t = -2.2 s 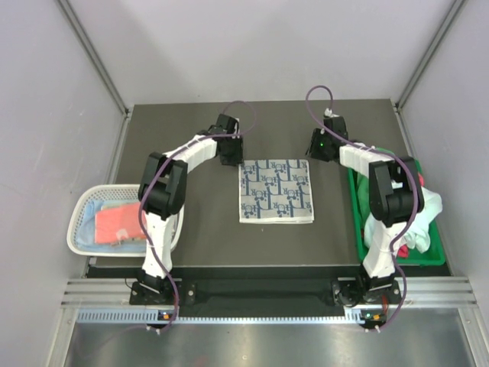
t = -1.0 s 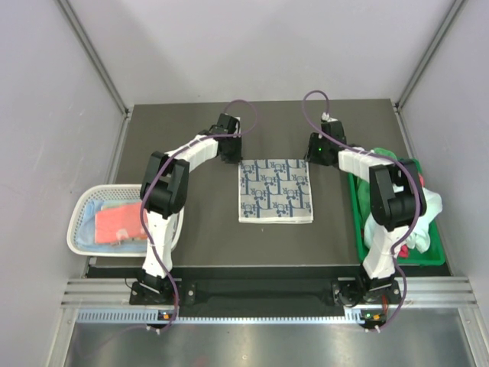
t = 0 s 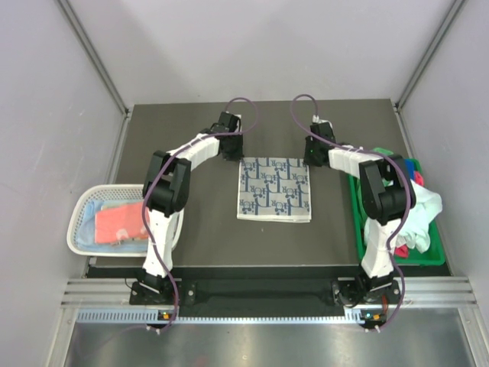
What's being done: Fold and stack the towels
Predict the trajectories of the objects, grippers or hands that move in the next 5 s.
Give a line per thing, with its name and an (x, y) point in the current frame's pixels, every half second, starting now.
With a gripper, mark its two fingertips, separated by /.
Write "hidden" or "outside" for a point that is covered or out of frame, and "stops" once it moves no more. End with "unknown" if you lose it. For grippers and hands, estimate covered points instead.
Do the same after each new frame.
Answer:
blue patterned grey towel: (274, 190) (274, 188) (275, 188) (276, 193) (276, 197) (276, 199) stops
robot's left gripper: (241, 160)/(241, 160) (241, 157)/(241, 157) (241, 153)/(241, 153) (241, 173)/(241, 173) (240, 186)/(240, 186) (240, 191)/(240, 191) (240, 194)/(240, 194) (234, 198)/(239, 198) (247, 190)/(249, 190) (247, 209)/(249, 209) (236, 186)/(248, 185)
robot's right gripper: (304, 162)/(307, 162) (306, 160)/(306, 160) (311, 155)/(311, 155) (315, 171)/(315, 171) (314, 189)/(314, 189) (313, 200)/(313, 200) (313, 205)/(313, 205) (313, 207)/(317, 208) (309, 200)/(313, 201) (309, 218)/(312, 219) (311, 212)/(315, 213)

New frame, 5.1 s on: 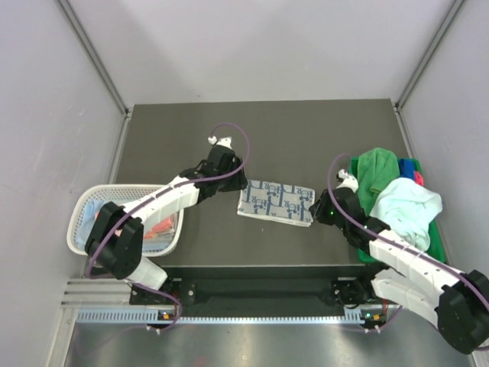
blue patterned grey towel: (276, 203) (276, 203) (276, 203) (276, 203) (275, 203) (257, 206) (211, 210) (163, 206) (150, 204) (141, 214) (132, 224)
robot's left gripper: (234, 185)/(246, 183) (216, 182)/(229, 179) (179, 149)/(193, 144) (177, 155)/(192, 152) (176, 155)/(192, 152) (167, 147)/(182, 144) (158, 155)/(172, 152) (159, 162)/(173, 160) stops
robot's right gripper: (311, 208)/(315, 209) (279, 185)/(285, 186) (235, 186)/(247, 186) (238, 197)/(250, 196) (241, 200)/(250, 199) (243, 208)/(243, 208) (187, 194)/(187, 194) (141, 191)/(141, 191) (116, 190)/(116, 189) (114, 204)/(120, 204) (114, 210)/(126, 207)

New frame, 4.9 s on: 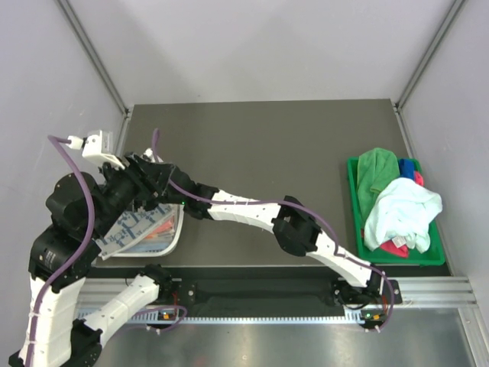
pale mint towel: (403, 215) (403, 215) (403, 215) (403, 215) (402, 215) (397, 210) (368, 199) (318, 211) (275, 221) stops
robot's left gripper: (160, 164)/(173, 163) (170, 152)/(184, 151) (199, 155)/(212, 154) (217, 174)/(229, 172) (223, 180)/(234, 179) (222, 186)/(233, 185) (216, 169)/(228, 167) (205, 160)/(218, 156) (243, 179)/(254, 177) (272, 170)/(283, 170) (285, 168)/(294, 168)
robot's right gripper: (112, 209)/(124, 206) (167, 176)/(182, 172) (266, 153)/(285, 154) (352, 190)/(377, 203) (375, 200)/(393, 213) (380, 211)/(380, 211) (334, 145)/(334, 145) (287, 205)/(287, 205) (290, 228)/(303, 228) (309, 194)/(318, 197) (313, 194)/(321, 198)

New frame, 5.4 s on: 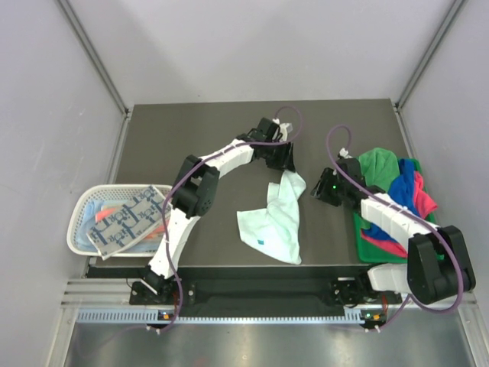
pale mint towel: (275, 221) (275, 219) (272, 213) (264, 214) (260, 215) (258, 215) (256, 215) (256, 214) (259, 204) (261, 168) (267, 157)
robot's left gripper: (286, 170)/(295, 172) (291, 175)/(291, 175) (275, 138)/(275, 138) (233, 189)/(233, 189) (217, 216)/(217, 216) (207, 215)/(207, 215) (206, 213)/(206, 213) (207, 211)/(208, 210) (220, 170)/(220, 170) (222, 142)/(222, 142) (207, 139)/(207, 139)
robot's right gripper: (312, 193)/(319, 197) (311, 193)/(318, 196) (307, 187)/(314, 190) (287, 178)/(294, 180) (253, 166)/(261, 164) (232, 188)/(239, 183) (234, 184)/(242, 179) (236, 183)/(236, 183) (266, 159)/(266, 159) (298, 114)/(298, 114) (326, 114)/(326, 114)

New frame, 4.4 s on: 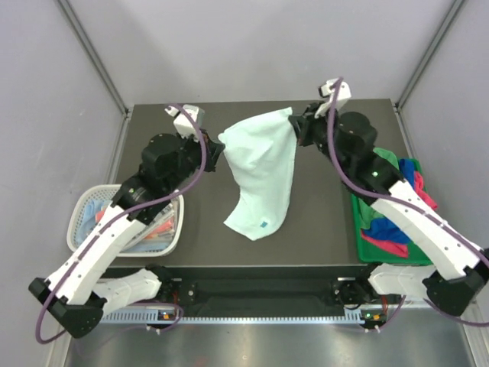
pale mint towel: (261, 170) (267, 155) (265, 165) (264, 173) (264, 171) (265, 189) (265, 193) (265, 195) stops
robot's left gripper: (223, 145)/(223, 145) (209, 139)/(209, 139) (213, 121)/(213, 121) (230, 113)/(230, 113) (232, 118)/(232, 118) (236, 156)/(236, 156) (231, 165)/(231, 165) (232, 183)/(232, 183) (231, 187)/(231, 187) (230, 200)/(230, 200) (232, 206)/(232, 206)
robot's right gripper: (291, 116)/(291, 116) (324, 114)/(324, 114) (310, 97)/(310, 97) (294, 111)/(294, 111) (295, 114)/(295, 114) (296, 160)/(296, 160) (298, 173)/(298, 173) (295, 184)/(295, 184) (296, 190)/(296, 190) (299, 200)/(299, 200) (298, 207)/(298, 207)

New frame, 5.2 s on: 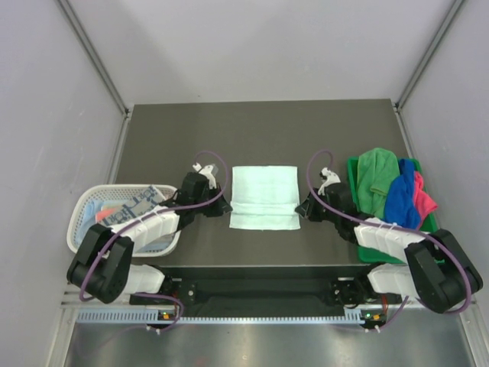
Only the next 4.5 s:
robot's left gripper: (230, 209)/(231, 209) (225, 206)/(228, 205) (234, 198)/(237, 198) (235, 213)/(238, 213) (231, 217)/(235, 216) (240, 164)/(243, 163) (236, 168)/(239, 167) (236, 158)/(239, 158) (229, 160)/(237, 159) (233, 168)/(239, 167)
robot's right gripper: (296, 209)/(298, 209) (297, 207)/(301, 208) (295, 198)/(298, 199) (298, 213)/(301, 213) (300, 216)/(304, 217) (288, 168)/(292, 169) (290, 169)/(294, 170) (290, 166)/(295, 167) (296, 160)/(302, 161) (294, 162)/(300, 163)

